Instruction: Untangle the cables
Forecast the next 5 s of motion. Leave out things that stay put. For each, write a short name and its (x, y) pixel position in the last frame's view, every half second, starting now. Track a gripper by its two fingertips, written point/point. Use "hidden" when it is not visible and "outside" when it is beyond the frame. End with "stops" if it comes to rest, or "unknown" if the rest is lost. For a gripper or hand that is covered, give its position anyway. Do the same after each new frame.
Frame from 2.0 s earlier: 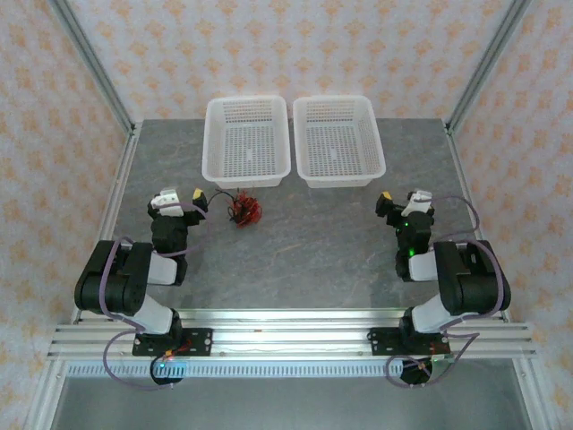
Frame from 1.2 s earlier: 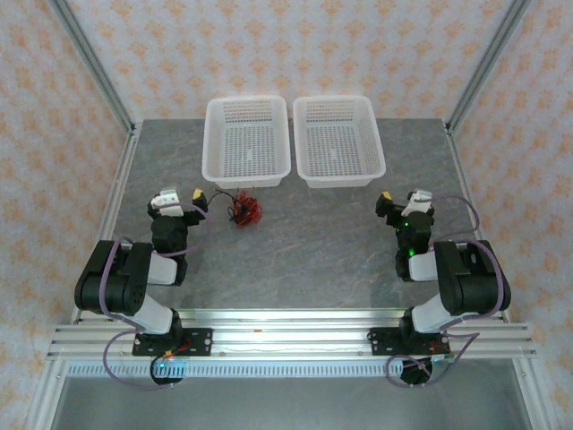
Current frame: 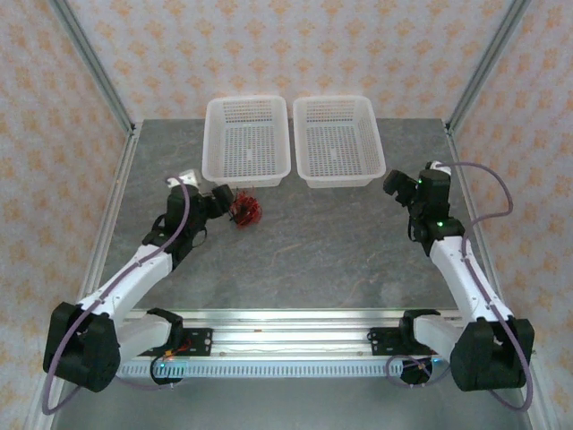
red cable: (246, 210) (246, 210) hidden hidden (283, 218) (287, 238) (284, 243) (285, 241) (289, 240) (294, 239) (299, 237)
black cable: (235, 207) (233, 208) (233, 208) (255, 212) (275, 221) (282, 241) (279, 245) (281, 245) (284, 246) (288, 247) (292, 248)
robot's left gripper: (202, 196)/(225, 188) (228, 207)/(254, 205) (235, 209)/(255, 209) (249, 214)/(250, 214) (279, 222)/(280, 222) (285, 240)/(286, 239) (281, 245)/(282, 245) (278, 248)/(283, 246) (267, 234)/(287, 231) (273, 229)/(293, 231) (279, 238)/(296, 242)
robot's right gripper: (396, 177)/(423, 192) (389, 194)/(416, 210) (389, 196)/(416, 211) (389, 194)/(416, 209) (343, 211)/(366, 217) (300, 237)/(320, 243) (293, 245)/(311, 250) (295, 248)/(295, 248) (305, 238)/(305, 238) (310, 240)/(310, 239) (311, 242)/(311, 242)

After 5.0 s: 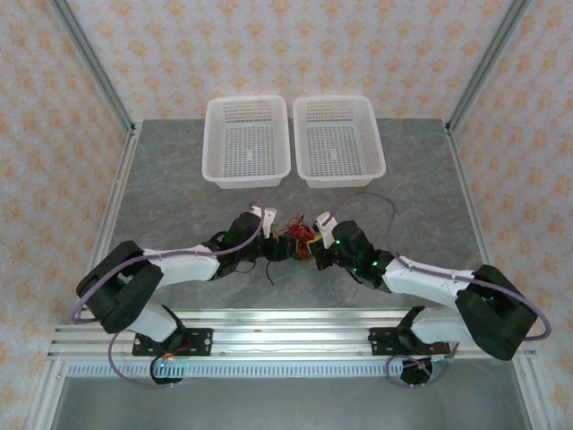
red cable: (299, 237) (294, 240) (289, 243) (286, 244) (283, 244) (285, 240) (289, 241) (294, 243) (296, 242) (289, 243) (279, 244)
black cable: (292, 248) (289, 249) (284, 250) (281, 251) (280, 251) (284, 249) (287, 250) (288, 252) (288, 250) (283, 249) (275, 249)
robot's left gripper: (280, 238)/(296, 242) (283, 236)/(283, 236) (268, 244)/(268, 244) (268, 245)/(268, 245) (264, 248)/(264, 248) (259, 247)/(264, 246) (252, 226)/(270, 225) (271, 227)/(287, 231) (284, 231)/(284, 231) (261, 228)/(262, 228) (248, 240)/(248, 240)
robot's right gripper: (311, 242)/(311, 242) (318, 237)/(319, 237) (309, 240)/(321, 244) (299, 233)/(319, 246) (295, 243)/(311, 253) (298, 241)/(298, 241) (307, 236)/(307, 235) (307, 238)/(307, 237) (310, 237)/(311, 236) (324, 233)/(327, 233) (313, 241)/(326, 245)

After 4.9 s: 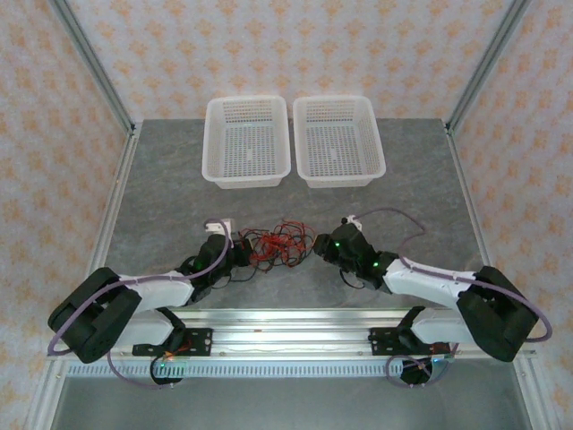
red cable: (279, 244) (276, 245) (274, 246) (270, 245) (271, 245) (268, 246) (265, 246) (268, 244) (274, 240) stops
black cable: (276, 249) (274, 249) (272, 249) (267, 249) (267, 248) (264, 248) (262, 248) (264, 247) (268, 246) stops
robot's left gripper: (248, 241)/(249, 241) (248, 239)/(248, 239) (248, 239)/(248, 239) (247, 237)/(247, 237) (236, 236)/(237, 236) (238, 231)/(239, 230) (239, 231)/(240, 231) (238, 231)/(239, 231) (226, 234)/(232, 232) (224, 221)/(250, 217) (241, 224)/(267, 228)
robot's right gripper: (318, 241)/(328, 246) (280, 232)/(298, 225) (275, 247)/(288, 232) (283, 245)/(283, 245) (312, 239)/(312, 239) (287, 232)/(300, 228) (265, 243)/(279, 231) (281, 238)/(282, 237) (295, 237)/(295, 237) (285, 236)/(285, 236) (285, 237)/(285, 237)

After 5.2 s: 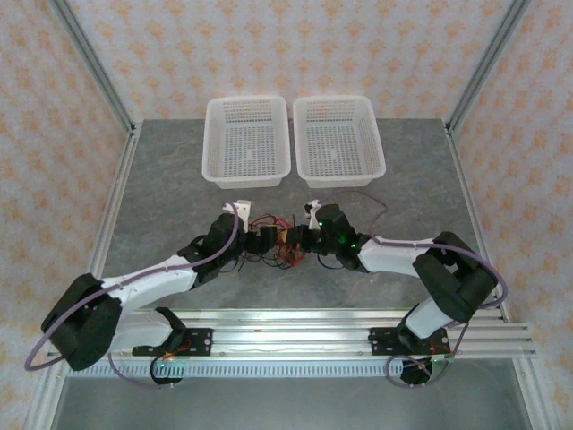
red cable: (278, 239) (279, 238) (280, 237) (280, 236) (280, 236) (278, 235) (278, 226) (285, 229) (291, 230) stops
black cable: (273, 246) (274, 245) (275, 243) (277, 242) (277, 244) (277, 245) (277, 241) (284, 242) (291, 243) stops
robot's left gripper: (248, 223)/(273, 227) (266, 228)/(267, 228) (249, 231)/(250, 231) (235, 234)/(243, 233) (249, 221)/(268, 220) (241, 240)/(260, 239) (234, 237)/(252, 233) (217, 241)/(236, 236) (222, 227)/(243, 222) (236, 219)/(256, 216) (235, 221)/(256, 218)
robot's right gripper: (285, 236)/(286, 236) (291, 233)/(291, 233) (308, 231)/(313, 233) (321, 236)/(335, 241) (290, 241)/(314, 243) (292, 250)/(309, 251) (308, 245)/(309, 245) (332, 244)/(339, 243) (327, 229)/(341, 229) (315, 227)/(328, 228) (307, 225)/(318, 227)

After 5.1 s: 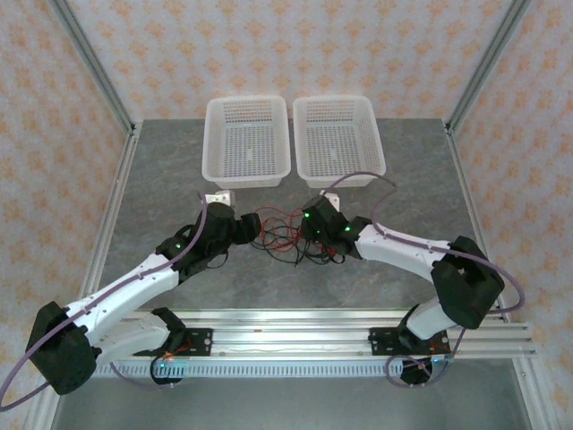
red cable: (293, 230) (293, 230) (284, 236) (276, 242) (286, 241) (289, 236) (289, 233) (280, 239) stops
black cable: (293, 244) (293, 244) (287, 247) (278, 251) (283, 251) (284, 247) (284, 243) (280, 247) (281, 246) stops
robot's left gripper: (235, 221)/(255, 218) (236, 222)/(256, 219) (236, 222)/(256, 219) (220, 214)/(241, 209) (260, 232)/(283, 235) (267, 238)/(290, 245) (285, 235)/(286, 235) (279, 230)/(279, 230) (280, 235)/(280, 235) (267, 229)/(268, 229) (249, 232)/(251, 232)
robot's right gripper: (307, 225)/(318, 227) (308, 223)/(308, 223) (284, 238)/(284, 238) (268, 249)/(283, 244) (309, 216)/(329, 217) (314, 224)/(336, 227) (311, 238)/(333, 241) (305, 239)/(326, 241) (301, 239)/(312, 240) (310, 230)/(311, 230) (339, 236)/(346, 237)

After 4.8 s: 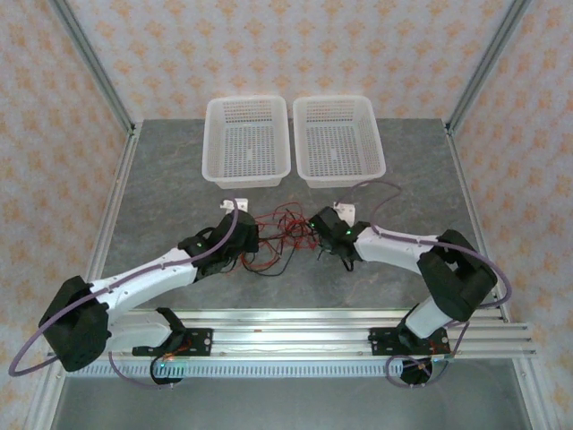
black cable: (283, 245) (290, 244) (300, 241) (309, 240) (318, 240) (316, 244) stops
robot's left gripper: (249, 227)/(250, 227) (244, 235)/(247, 235) (231, 241)/(234, 241) (224, 233)/(231, 231) (231, 219)/(251, 217) (229, 207)/(257, 204) (232, 217)/(252, 213) (241, 218)/(257, 214) (250, 202)/(251, 202) (247, 202)/(253, 200) (249, 208)/(255, 207)
robot's right gripper: (337, 236)/(342, 237) (349, 235)/(350, 235) (378, 229)/(378, 229) (401, 223)/(401, 223) (404, 219)/(409, 222) (365, 206)/(381, 213) (325, 218)/(341, 221) stops

